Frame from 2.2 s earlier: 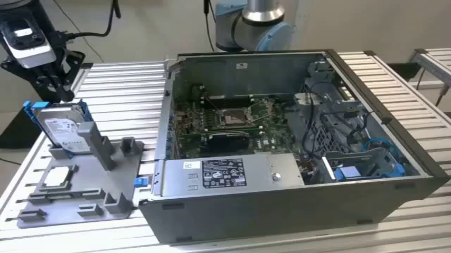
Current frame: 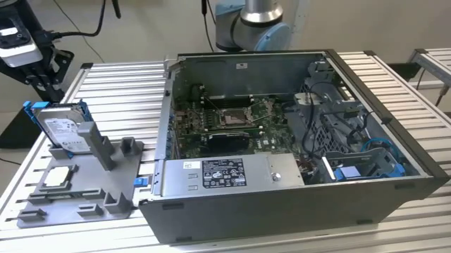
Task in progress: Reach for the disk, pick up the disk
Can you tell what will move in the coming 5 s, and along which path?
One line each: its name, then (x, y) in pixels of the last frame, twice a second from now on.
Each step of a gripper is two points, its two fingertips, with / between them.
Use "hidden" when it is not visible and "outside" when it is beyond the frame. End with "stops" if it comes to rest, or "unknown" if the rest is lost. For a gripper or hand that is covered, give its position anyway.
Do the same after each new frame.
gripper: (58, 101)/(58, 101) (48, 101)/(48, 101) (40, 101)/(40, 101) (35, 101)/(35, 101) stops

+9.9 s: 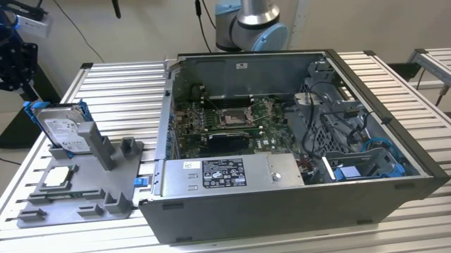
gripper: (30, 103)/(30, 103) (30, 104)/(30, 104) (30, 104)/(30, 104) (41, 86)/(13, 115) (45, 88)/(18, 116) (46, 91)/(22, 119) (47, 94)/(26, 122) (49, 96)/(29, 124) (52, 99)/(33, 127) (54, 102)/(35, 130) (56, 105)/(38, 133)

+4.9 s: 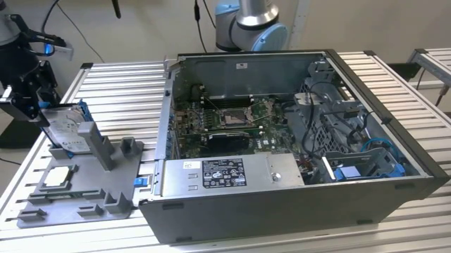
gripper: (56, 104)/(38, 132) (58, 107)/(41, 135) (60, 110)/(43, 138) (62, 112)/(45, 140) (57, 129)/(57, 129) stops

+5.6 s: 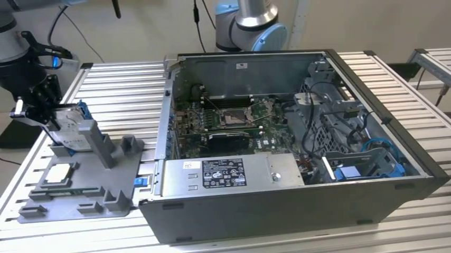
hard disk in blue caddy: (68, 128) (68, 128) (68, 128) (68, 128) (68, 127) (68, 126) (67, 125) (66, 124) (66, 122) stops
gripper: (57, 129)/(57, 129) (57, 129)/(57, 129) (57, 129)/(57, 129) (57, 129)/(57, 129) (57, 129)/(57, 129) (57, 128)/(57, 128) (56, 127)/(56, 127) (55, 126)/(55, 126) (53, 123)/(53, 123) (52, 121)/(52, 121) (50, 119)/(50, 119)

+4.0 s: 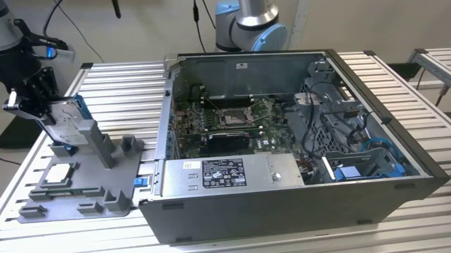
hard disk in blue caddy: (66, 122) (65, 120) (64, 119) (63, 117) (62, 116) (61, 113) (59, 110) (57, 106) (55, 103) (54, 99) (52, 96)
gripper: (53, 123)/(53, 123) (52, 121)/(52, 121) (50, 119)/(50, 119) (49, 118)/(49, 118) (48, 117)/(48, 117) (46, 114)/(46, 114) (43, 111)/(43, 111) (41, 107)/(41, 107) (38, 104)/(38, 104) (35, 100)/(35, 100) (33, 96)/(33, 96)

